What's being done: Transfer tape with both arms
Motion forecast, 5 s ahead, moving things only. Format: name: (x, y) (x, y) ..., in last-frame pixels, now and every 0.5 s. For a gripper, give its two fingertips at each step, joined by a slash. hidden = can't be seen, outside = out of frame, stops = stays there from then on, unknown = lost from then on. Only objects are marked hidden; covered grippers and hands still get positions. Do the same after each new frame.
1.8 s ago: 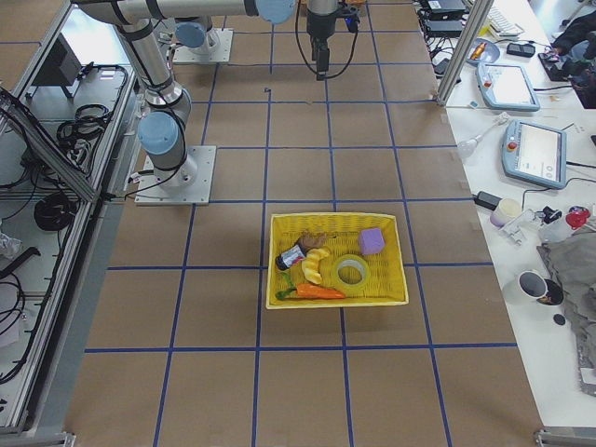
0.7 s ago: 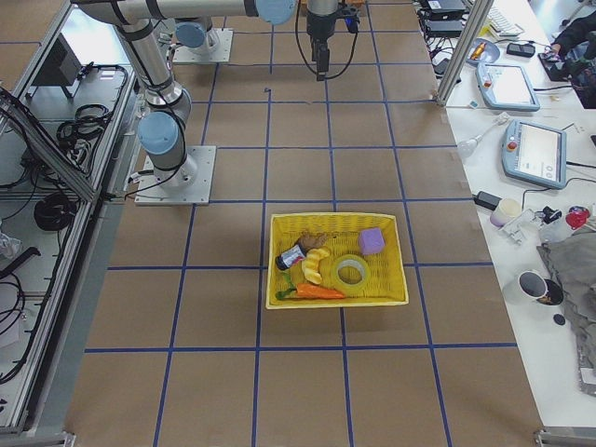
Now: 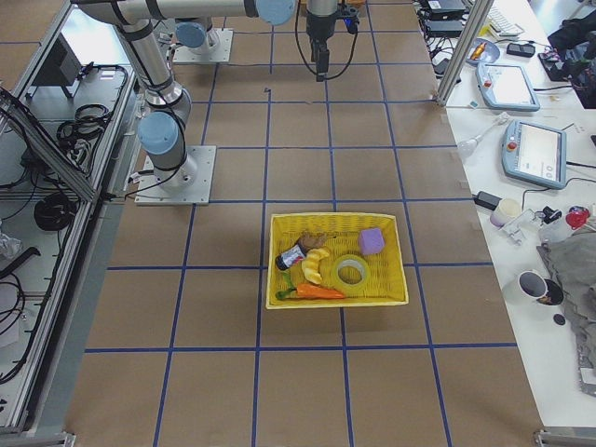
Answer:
robot's right gripper: (315, 63)/(320, 81) (315, 63)/(319, 81) (314, 64)/(319, 82) (314, 64)/(319, 82) (314, 64)/(319, 82) (314, 64)/(319, 82) (314, 64)/(319, 82) (316, 71)/(321, 89) (330, 108)/(340, 128) (345, 186)/(365, 206) (344, 239)/(366, 259)

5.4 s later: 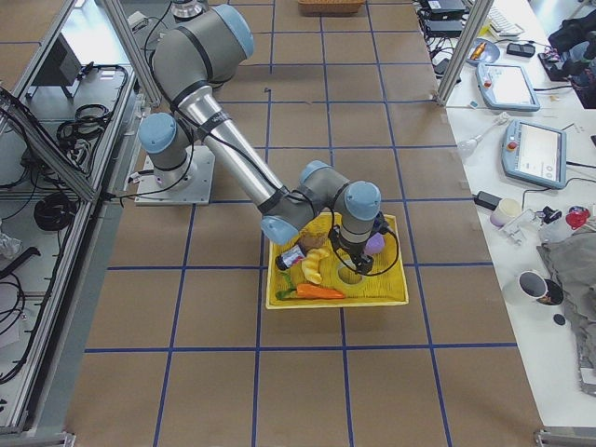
yellow tape roll: (350, 274) (350, 274) (354, 244) (358, 211) (363, 178) (347, 129) (332, 101) (323, 99) stops
robot's left gripper: outside outside outside outside outside outside outside outside outside outside (334, 23)/(336, 34)
robot's right gripper: (338, 251)/(357, 272) (333, 254)/(350, 274) (338, 261)/(344, 268) (342, 243)/(346, 248) (353, 172)/(356, 177) (347, 106)/(348, 110) (329, 85)/(328, 88) (321, 82)/(319, 87) (324, 74)/(321, 87) (343, 76)/(342, 92) (340, 83)/(342, 101)

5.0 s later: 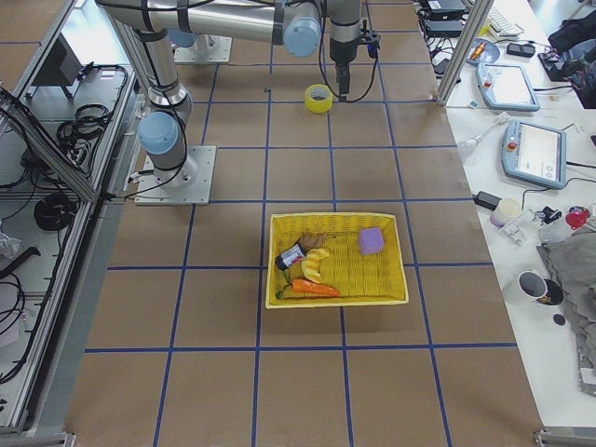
robot's left gripper: (334, 21)/(336, 32) (329, 60)/(329, 71) (321, 76)/(320, 87) (320, 88)/(320, 93) (329, 68)/(329, 71) (338, 14)/(339, 16) outside outside outside outside outside
robot's right gripper: (340, 83)/(342, 101) (324, 72)/(327, 91) (320, 66)/(323, 85) (318, 64)/(321, 83) stops

